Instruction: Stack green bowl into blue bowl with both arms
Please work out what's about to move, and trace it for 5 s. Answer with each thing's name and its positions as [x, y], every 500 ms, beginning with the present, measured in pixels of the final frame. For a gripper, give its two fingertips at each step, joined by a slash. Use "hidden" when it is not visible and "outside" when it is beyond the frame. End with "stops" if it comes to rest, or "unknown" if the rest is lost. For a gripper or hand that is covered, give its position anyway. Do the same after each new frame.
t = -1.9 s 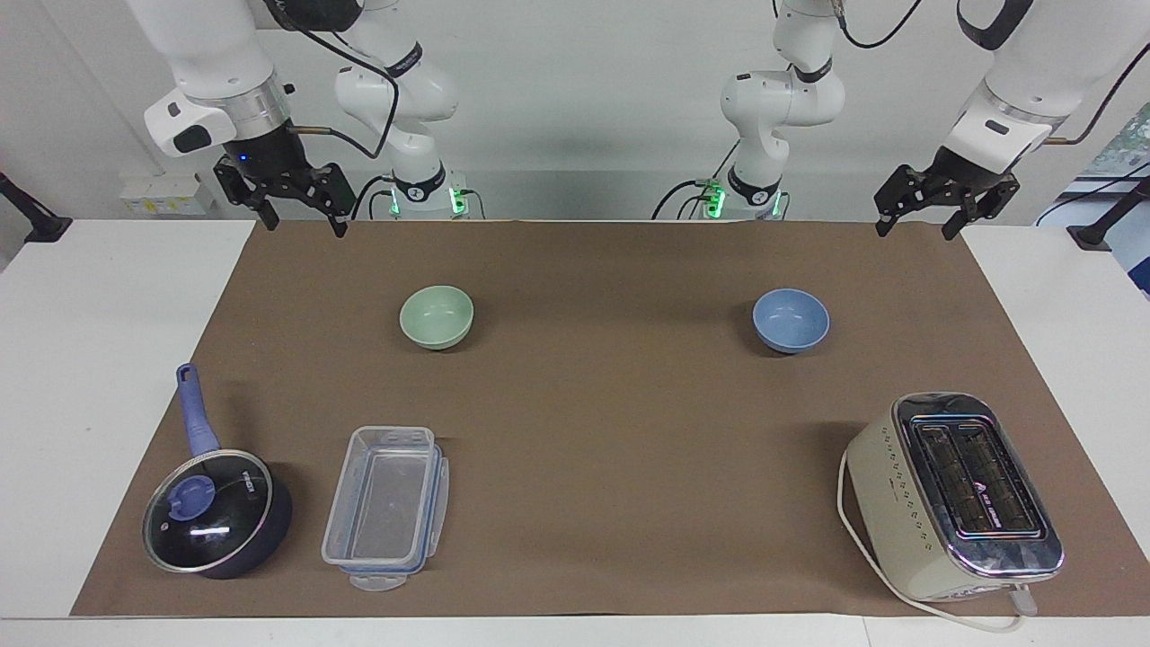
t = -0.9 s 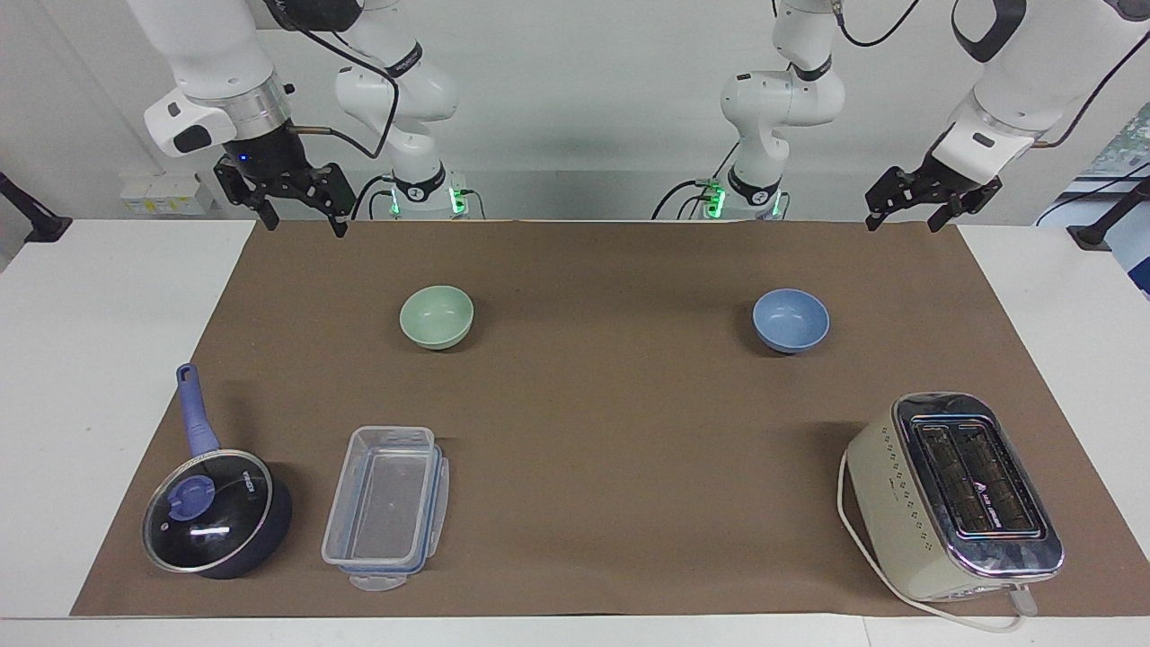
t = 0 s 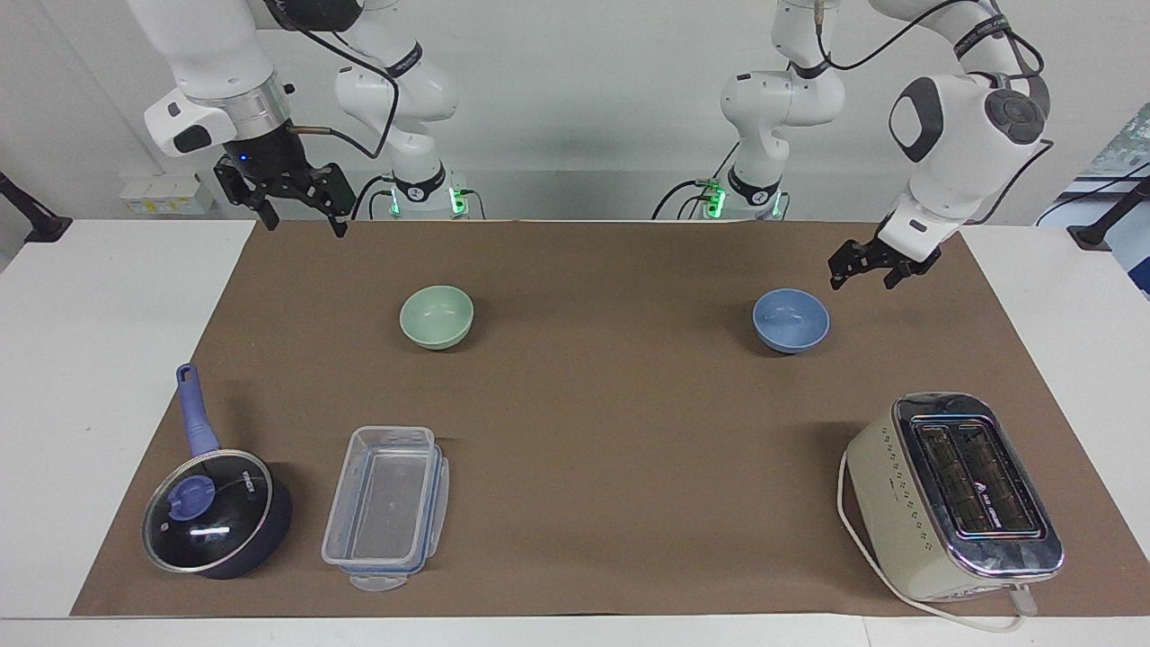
blue bowl: [791, 320] [791, 320] [791, 321] [795, 320] [772, 305] [725, 290] [643, 287] [588, 295] [577, 300] stops
robot's left gripper: [834, 287]/[884, 286] [811, 312]/[857, 310] [805, 326]/[832, 324] [822, 324]/[824, 324] [837, 299]/[839, 299] [758, 293]/[761, 292] [668, 287]/[670, 286] [607, 299]/[609, 299] [598, 312]/[627, 310] [640, 314]/[686, 308] [749, 314]/[800, 313]
robot's right gripper: [277, 226]/[340, 233] [277, 226]/[340, 233] [277, 226]/[340, 233] [277, 226]/[340, 233] [277, 226]/[340, 233] [277, 226]/[340, 233] [277, 226]/[340, 233] [277, 226]/[340, 233] [280, 228]/[342, 234] [310, 249]/[368, 254] [346, 284]/[397, 289]

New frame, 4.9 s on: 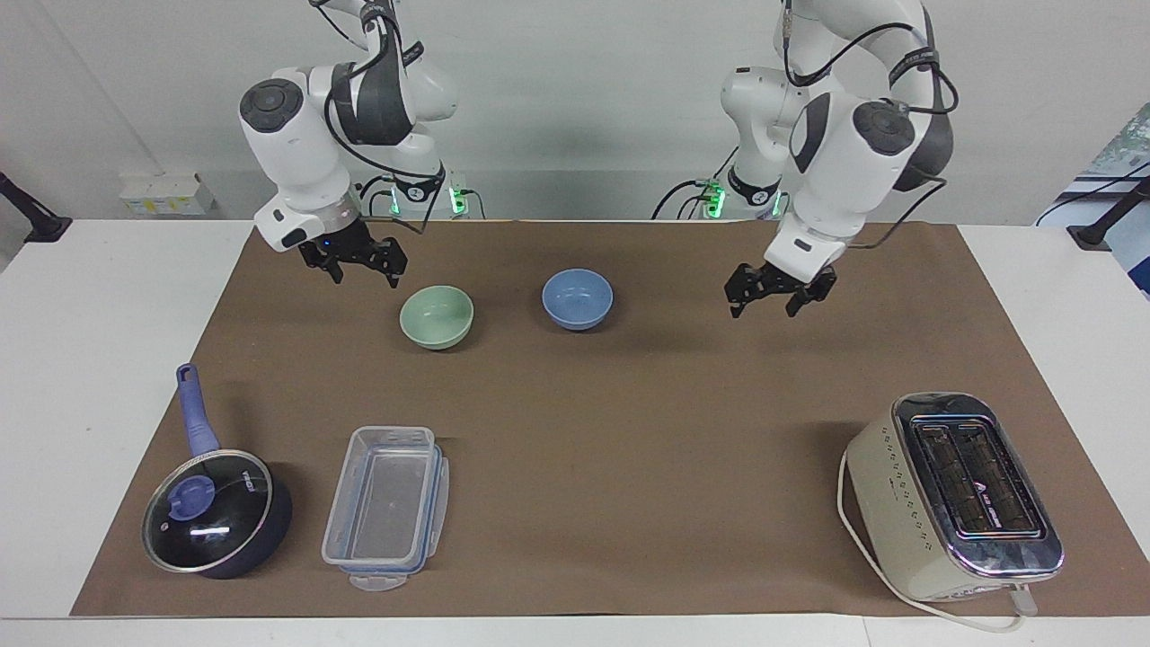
green bowl: [437, 316] [437, 316] [437, 316] [437, 316] [440, 318] [469, 296] [535, 280] [570, 280] [573, 287] stops
robot's left gripper: [733, 316]/[783, 314] [830, 297]/[886, 300] [881, 263]/[943, 266] [894, 262]/[956, 265] stops
robot's right gripper: [342, 279]/[393, 283] [367, 303]/[414, 307] [383, 312]/[426, 314] [393, 313]/[423, 315] [408, 316]/[410, 316] [429, 297]/[431, 297] [496, 279]/[499, 279] [537, 279]/[539, 279] [536, 286]/[538, 286] stops

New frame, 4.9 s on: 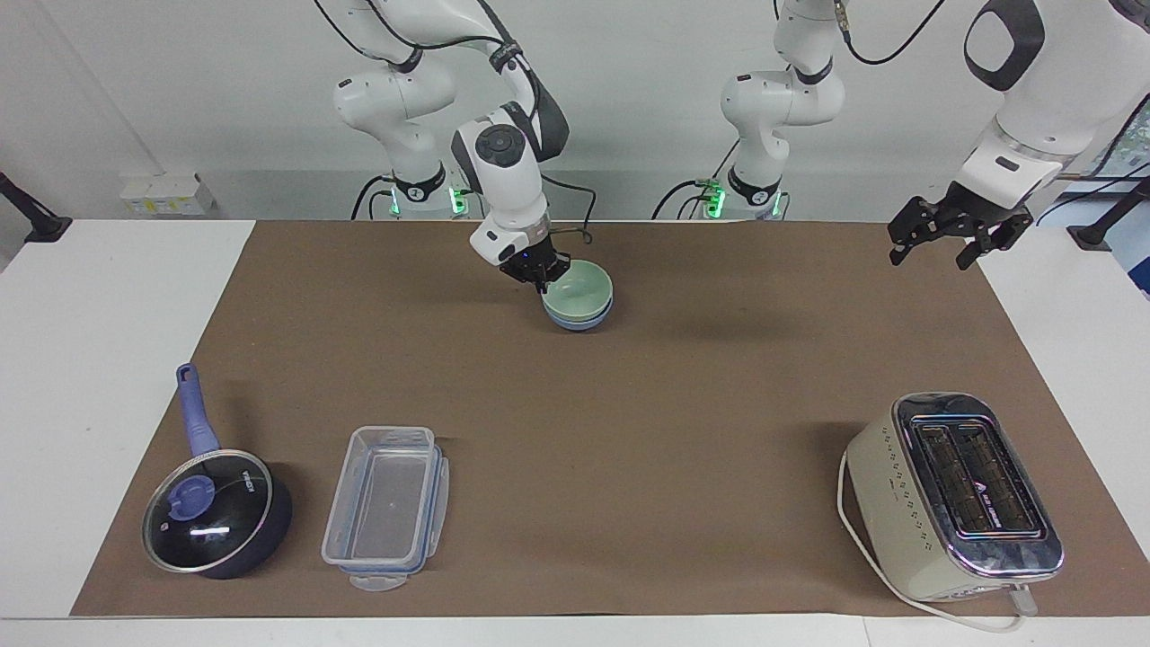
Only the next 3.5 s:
robot's right gripper: [541, 291]/[543, 291] [532, 290]/[553, 290] [501, 277]/[548, 277] [374, 275]/[427, 279] [285, 242]/[345, 251] [260, 228]/[322, 237] [265, 227]/[329, 234] [268, 226]/[332, 232]

